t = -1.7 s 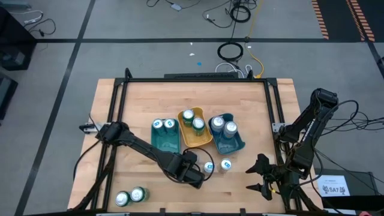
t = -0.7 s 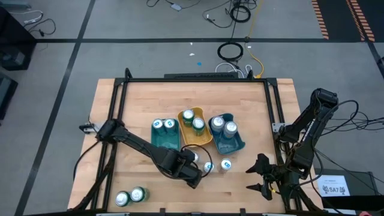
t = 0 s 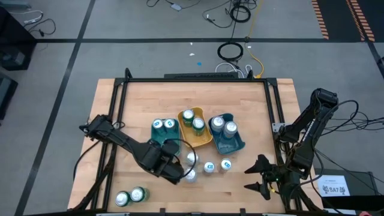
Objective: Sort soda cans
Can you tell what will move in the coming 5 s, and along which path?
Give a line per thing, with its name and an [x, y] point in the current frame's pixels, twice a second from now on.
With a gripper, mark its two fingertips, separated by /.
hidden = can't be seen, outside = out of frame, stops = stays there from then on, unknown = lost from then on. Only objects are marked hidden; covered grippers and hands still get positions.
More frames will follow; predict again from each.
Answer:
yellow plastic bin: [194, 128] [194, 128] [194, 128] [194, 128] [194, 128] [194, 128] [194, 128] [194, 130] [194, 133] stops
robot's left gripper: [162, 150]/[175, 162] [152, 147]/[164, 159] [137, 143]/[147, 153] [129, 127]/[137, 138] [128, 123]/[136, 133] [129, 124]/[138, 133] [131, 123]/[140, 132] stops
robot's right gripper: [244, 186]/[245, 173] [235, 173]/[237, 160] [224, 147]/[228, 139] [212, 115]/[212, 114] [200, 101]/[200, 101] [200, 104]/[200, 104] [204, 115]/[204, 115] [196, 109]/[196, 109] [201, 116]/[201, 116] [201, 116]/[201, 116] [191, 116]/[191, 116]

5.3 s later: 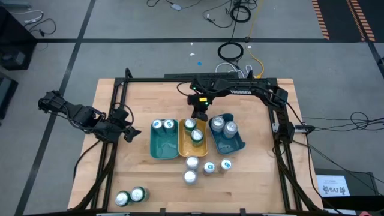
robot's right gripper: [191, 119]/[191, 119] [192, 115]/[192, 115] [216, 102]/[216, 102] [245, 119]/[245, 119] [244, 136]/[244, 136] [234, 145]/[234, 145] [233, 142]/[233, 142] [246, 140]/[246, 140] [234, 146]/[234, 146] [239, 148]/[239, 148] [232, 134]/[232, 134]

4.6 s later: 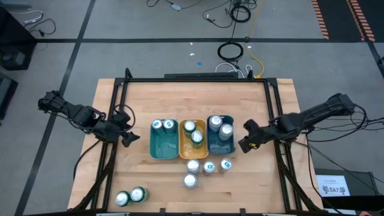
slim can with blue tab: [208, 169] [208, 169] [208, 169] [208, 169] [208, 169] hidden hidden hidden [177, 142] [170, 141] hidden
robot's right gripper: [240, 145]/[240, 145] [227, 136]/[227, 136] [218, 142]/[220, 137] [210, 151]/[215, 136] [212, 168]/[212, 152] [208, 173]/[208, 157] [209, 172]/[208, 162] [211, 162]/[212, 151] [179, 144]/[181, 132] [171, 141]/[173, 131] [174, 139]/[176, 130]

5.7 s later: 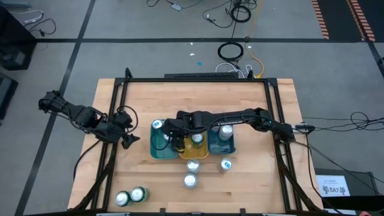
slim can with blue tab: [224, 166] [224, 166] [224, 166] [224, 166] [224, 166] [224, 166] [223, 165] [210, 161] [207, 162] stops
robot's left gripper: [133, 127]/[140, 138] [133, 127]/[140, 138] [137, 129]/[144, 140] [142, 130]/[149, 143] [144, 132]/[151, 145] [144, 133]/[151, 146] [143, 135]/[150, 148] [144, 135]/[150, 149] [150, 138]/[156, 152] [177, 142]/[179, 161] [208, 152]/[209, 171]
robot's right gripper: [173, 139]/[175, 128] [197, 134]/[203, 123] [233, 159]/[242, 150] [242, 172]/[248, 162] [230, 175]/[235, 164] [230, 175]/[233, 168] [224, 173]/[226, 168] [213, 172]/[214, 165] [209, 175]/[210, 169] [224, 185]/[225, 179] [233, 191]/[234, 185]

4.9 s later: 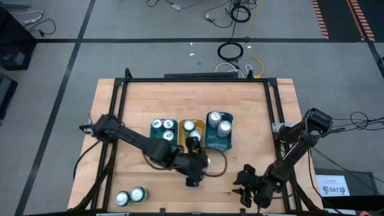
slim can with blue tab: [205, 163] hidden hidden hidden hidden hidden hidden hidden hidden [166, 145] [157, 139]
robot's left gripper: [205, 150]/[205, 170] [208, 155]/[211, 172] [205, 152]/[209, 169] [205, 153]/[208, 167] [205, 152]/[208, 166] [205, 152]/[208, 166] [206, 154]/[209, 166] [211, 153]/[214, 166] [187, 139]/[192, 152] [162, 139]/[167, 152] [151, 131]/[157, 141]
robot's right gripper: [232, 190]/[233, 184] [233, 190]/[234, 184] [232, 190]/[233, 184] [232, 189]/[233, 183] [232, 189]/[233, 183] [232, 189]/[233, 183] [232, 189]/[233, 183] [232, 189]/[233, 183] [232, 189]/[233, 182] [230, 186]/[231, 180] [226, 181]/[228, 176]

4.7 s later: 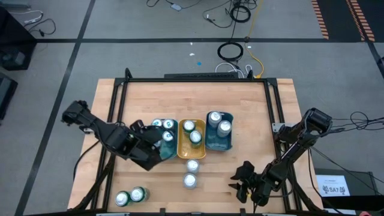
slim can with blue tab: [157, 143] [157, 137] [157, 136] [157, 136] [157, 135] [157, 135] hidden hidden hidden [155, 137] [155, 137]
robot's left gripper: [154, 135]/[160, 146] [154, 130]/[160, 139] [155, 128]/[160, 137] [154, 130]/[160, 139] [154, 129]/[160, 138] [154, 129]/[161, 136] [154, 128]/[162, 138] [151, 133]/[159, 143] [143, 145]/[154, 153] [136, 178]/[147, 187] [136, 186]/[144, 200]
robot's right gripper: [229, 184]/[230, 179] [224, 179]/[227, 174] [222, 176]/[225, 171] [222, 176]/[225, 171] [222, 176]/[225, 171] [222, 176]/[225, 171] [222, 176]/[224, 171] [222, 176]/[224, 171] [222, 177]/[224, 171] [223, 178]/[225, 172] [224, 180]/[226, 174]

